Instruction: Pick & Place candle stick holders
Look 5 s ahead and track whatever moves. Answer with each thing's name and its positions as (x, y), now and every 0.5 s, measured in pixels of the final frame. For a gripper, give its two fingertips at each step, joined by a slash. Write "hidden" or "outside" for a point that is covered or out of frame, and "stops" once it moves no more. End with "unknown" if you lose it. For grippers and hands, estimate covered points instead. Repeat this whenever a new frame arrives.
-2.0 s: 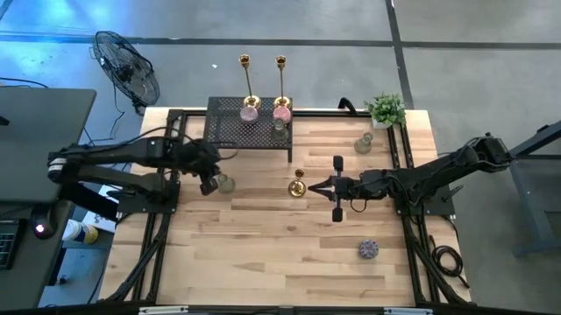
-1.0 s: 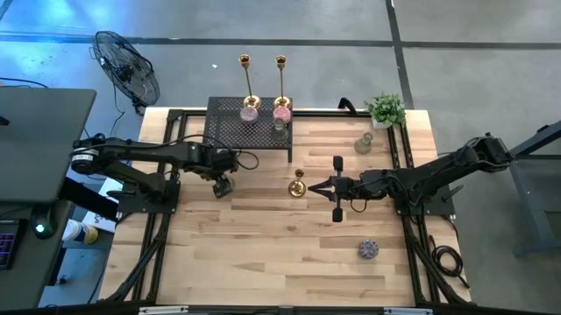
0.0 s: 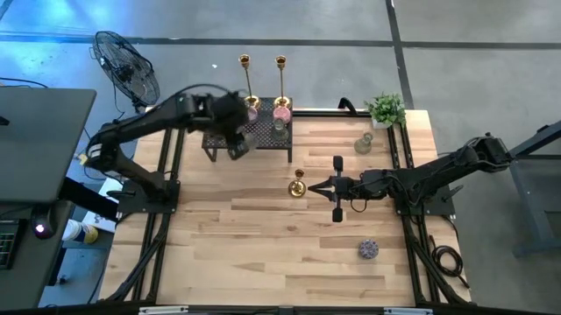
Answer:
robot's left gripper: (238, 130)/(243, 139) (243, 121)/(249, 129) (245, 120)/(250, 129) (245, 119)/(250, 128) (245, 120)/(250, 128) (244, 118)/(249, 127) (243, 116)/(250, 129) (238, 114)/(244, 127) (243, 158)/(243, 159) (247, 184)/(247, 185) (253, 186)/(253, 186)
robot's right gripper: (308, 188)/(308, 188) (308, 189)/(308, 189) (308, 189)/(308, 189) (308, 189)/(308, 189) (308, 189)/(308, 189) (308, 189)/(308, 189) (308, 189)/(308, 189) (308, 189)/(308, 189) (316, 191)/(316, 191) (308, 194)/(311, 188) (290, 188)/(295, 179)

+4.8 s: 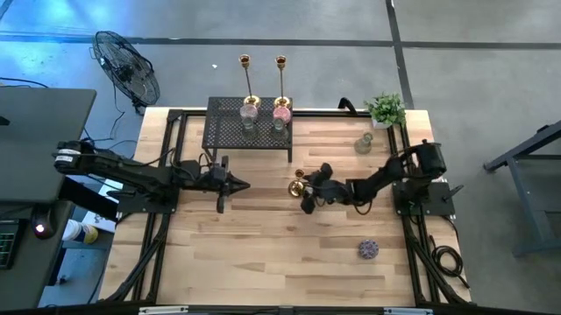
short gold candlestick: (298, 184) (297, 186) (280, 204) (275, 211) (271, 207) (248, 181) (224, 154) (216, 112) (218, 98) (222, 94) (222, 94)
robot's left gripper: (250, 186)/(250, 186) (261, 191)/(261, 191) (272, 196)/(272, 207) (283, 202)/(283, 215) (285, 210)/(285, 212) (276, 195)/(276, 196) (234, 148)/(235, 149) (216, 96)/(217, 97) (221, 76)/(222, 77) (224, 78)/(225, 79) (225, 79)/(227, 81)
robot's right gripper: (295, 189)/(301, 179) (292, 186)/(292, 185) (275, 203)/(275, 202) (271, 210)/(271, 209) (271, 212)/(272, 209) (275, 210)/(279, 197) (278, 210)/(279, 205) (277, 205)/(277, 204) stops

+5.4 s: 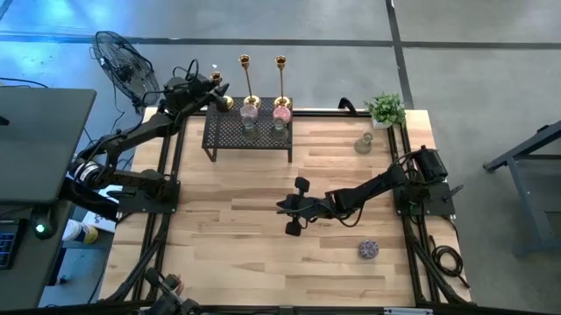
robot's left gripper: (222, 79)/(229, 84) (214, 96)/(221, 103) (227, 143)/(228, 144) (222, 158)/(223, 158) stops
robot's right gripper: (277, 204)/(277, 204) (277, 204)/(277, 204) (277, 213)/(277, 213) (327, 228)/(327, 228) (371, 246)/(373, 245) (369, 250)/(382, 237) (364, 257)/(377, 239) (363, 256)/(376, 239) (361, 257)/(370, 244) (303, 233)/(309, 217) (261, 203)/(264, 188)

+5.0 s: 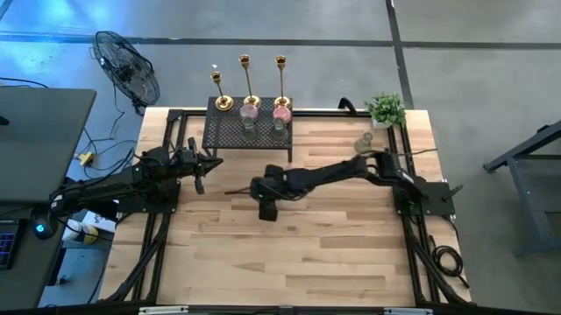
purple patterned candle tin: hidden hidden hidden (259, 192) (259, 192) (259, 192) (259, 192) (259, 192) (259, 192) (238, 179) (218, 134)
robot's left gripper: (223, 160)/(223, 161) (223, 161)/(223, 161) (224, 164)/(224, 164) (230, 176)/(230, 176) (244, 193)/(245, 198) (258, 188)/(262, 207) (259, 184)/(264, 202) (261, 183)/(266, 202) (262, 185)/(266, 200) (241, 173)/(246, 188) (219, 127)/(230, 139)
robot's right gripper: (261, 203)/(264, 188) (259, 202)/(261, 185) (259, 200)/(261, 180) (279, 202)/(279, 196) (296, 196)/(296, 195) stops

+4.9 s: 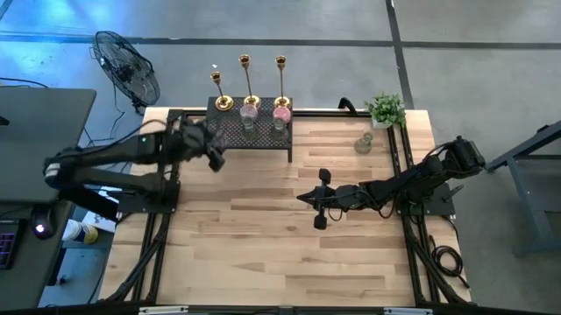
purple patterned candle tin: (217, 140) (221, 112) stops
robot's left gripper: (217, 133)/(228, 146) (217, 108)/(229, 116) (219, 106)/(231, 115) (217, 105)/(230, 113) (221, 106)/(234, 114) (220, 107)/(233, 115) (219, 108)/(234, 119) (212, 107)/(227, 120) (229, 152)/(230, 159) (239, 176)/(239, 177) (239, 175)/(239, 176)
robot's right gripper: (297, 198)/(297, 198) (297, 198)/(297, 198) (297, 198)/(297, 198) (297, 198)/(297, 198) (297, 198)/(297, 198) (297, 198)/(297, 198) (297, 198)/(297, 198) (297, 198)/(297, 198) (302, 195)/(302, 195) (347, 163)/(348, 163) (361, 149)/(372, 148)

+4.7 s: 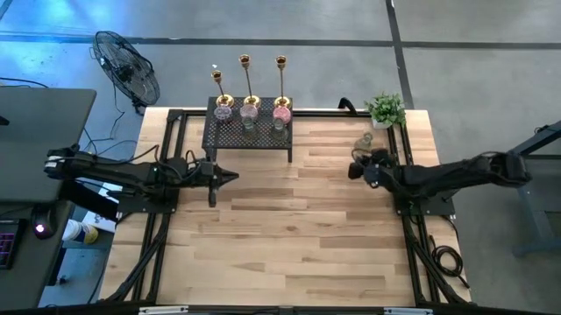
green glass candle holder: (364, 144) (364, 144) (364, 144) (356, 152) (335, 173) (297, 193) (264, 193) (256, 189) stops
robot's left gripper: (239, 175)/(239, 176) (239, 175)/(239, 176) (239, 175)/(239, 176) (239, 175)/(239, 176) (239, 175)/(239, 176) (239, 175)/(239, 175) (239, 175)/(239, 175) (239, 175)/(239, 176) (244, 180)/(244, 181) (251, 176)/(254, 191) (256, 175)/(260, 191)
robot's right gripper: (355, 158)/(359, 157) (363, 143)/(375, 143) (358, 140)/(368, 139) (356, 135)/(361, 135) (333, 163)/(337, 160) (294, 198)/(296, 192) (256, 193)/(258, 188) (252, 189)/(255, 182) (262, 196)/(265, 184) (284, 206)/(284, 205) (284, 204)/(284, 204)

